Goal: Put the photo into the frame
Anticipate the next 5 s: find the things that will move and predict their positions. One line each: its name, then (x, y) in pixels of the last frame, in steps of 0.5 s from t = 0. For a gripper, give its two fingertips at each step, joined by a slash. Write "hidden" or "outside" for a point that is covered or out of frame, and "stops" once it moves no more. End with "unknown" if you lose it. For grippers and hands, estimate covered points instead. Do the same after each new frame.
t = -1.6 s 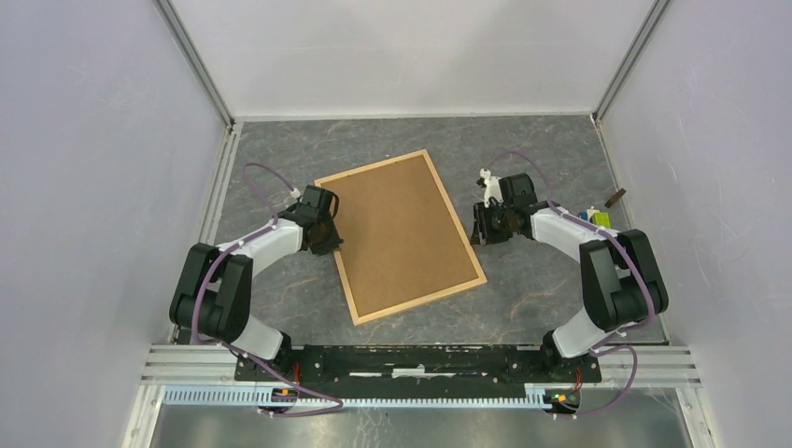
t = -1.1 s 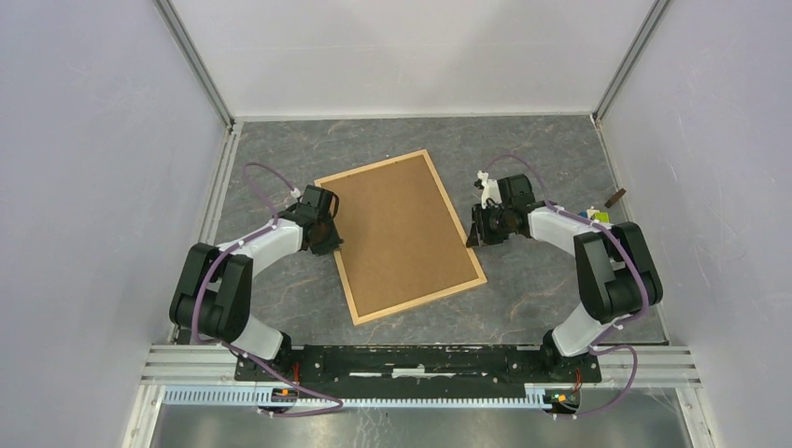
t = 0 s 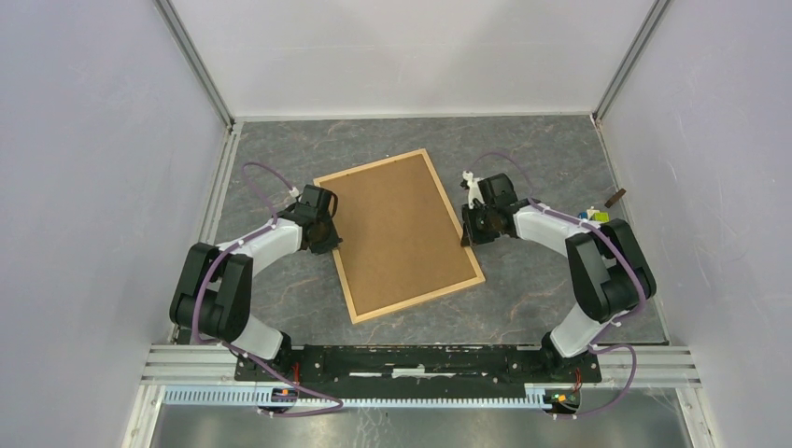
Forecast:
robot's right gripper: (463, 245)/(466, 244) (460, 248)/(470, 244) (460, 234)/(480, 228) (463, 240)/(472, 238) (462, 246)/(471, 244) (463, 242)/(470, 240) (464, 243)/(468, 242) (452, 244)/(465, 240) (452, 196)/(463, 194) (451, 207)/(455, 207) (450, 209)/(454, 209)

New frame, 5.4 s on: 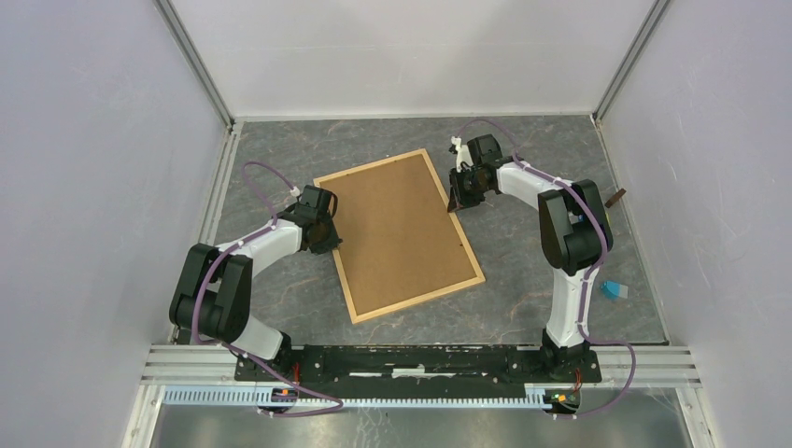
robot's right gripper: (449, 210)/(452, 209) (449, 211)/(452, 211) (442, 211)/(448, 210) (442, 201)/(458, 198) (454, 183)/(459, 182) (452, 182)/(455, 182) (452, 184)/(455, 184) (445, 181)/(447, 181) (439, 181)/(444, 180) (436, 181)/(447, 179) (451, 186)/(459, 185)

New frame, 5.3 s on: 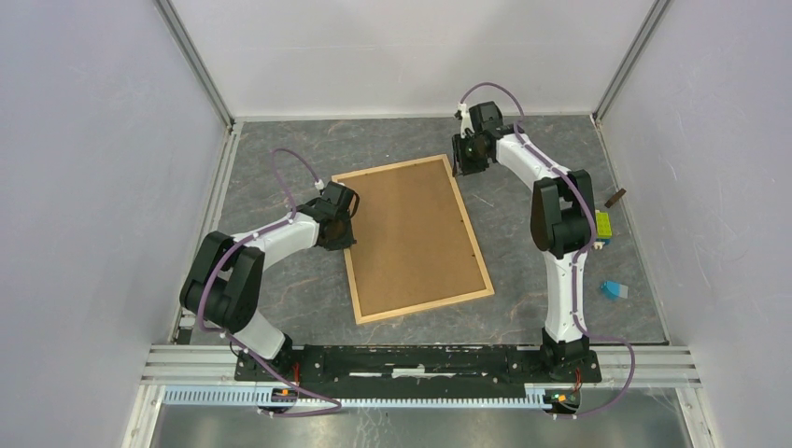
robot's right gripper: (455, 174)/(462, 173) (454, 179)/(459, 178) (453, 181)/(456, 181) (454, 180)/(457, 180) (452, 182)/(455, 181) (453, 183)/(457, 183) (452, 184)/(456, 183) (445, 184)/(453, 182) (452, 177)/(461, 176) (463, 185)/(469, 183) (466, 194)/(472, 192)

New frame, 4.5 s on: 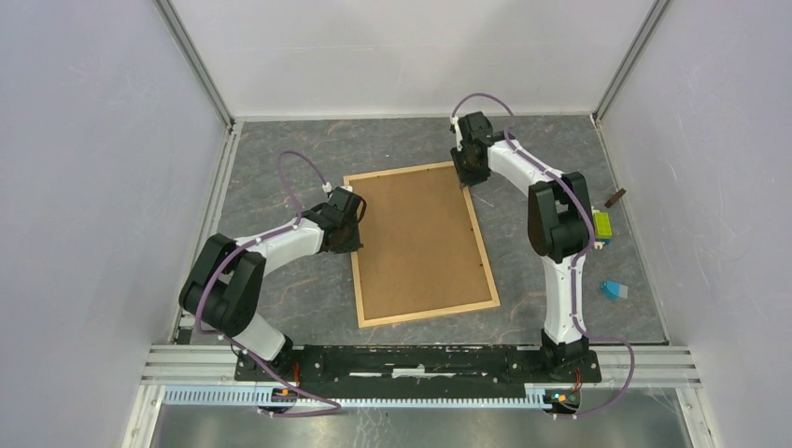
robot's right gripper: (463, 186)/(470, 184) (466, 194)/(472, 192) (466, 180)/(470, 179) (465, 188)/(468, 188) (465, 189)/(468, 189) (466, 189)/(469, 189) (462, 193)/(465, 192) (462, 194)/(465, 193) (455, 190)/(460, 189) (438, 181)/(451, 178) (461, 191)/(493, 180)

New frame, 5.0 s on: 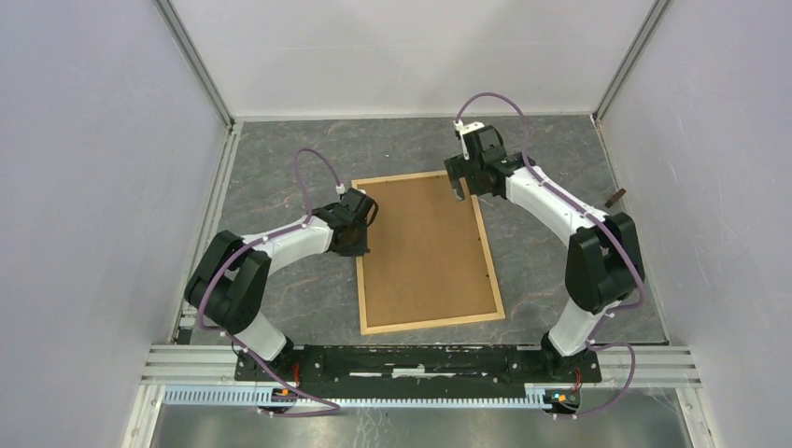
robot's right gripper: (463, 191)/(494, 181) (470, 193)/(495, 189) (478, 197)/(487, 195) (475, 198)/(484, 197) stops

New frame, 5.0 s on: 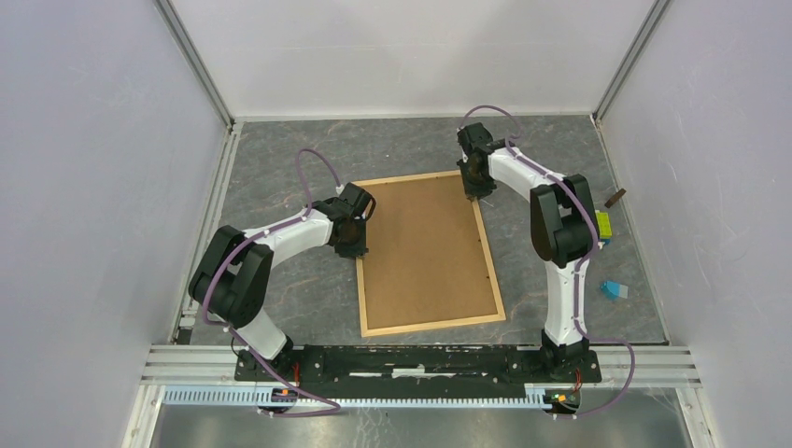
robot's right gripper: (474, 199)/(479, 198) (470, 202)/(475, 201) (461, 195)/(466, 195) (456, 195)/(466, 194) (463, 186)/(472, 184) (463, 187)/(469, 186) stops

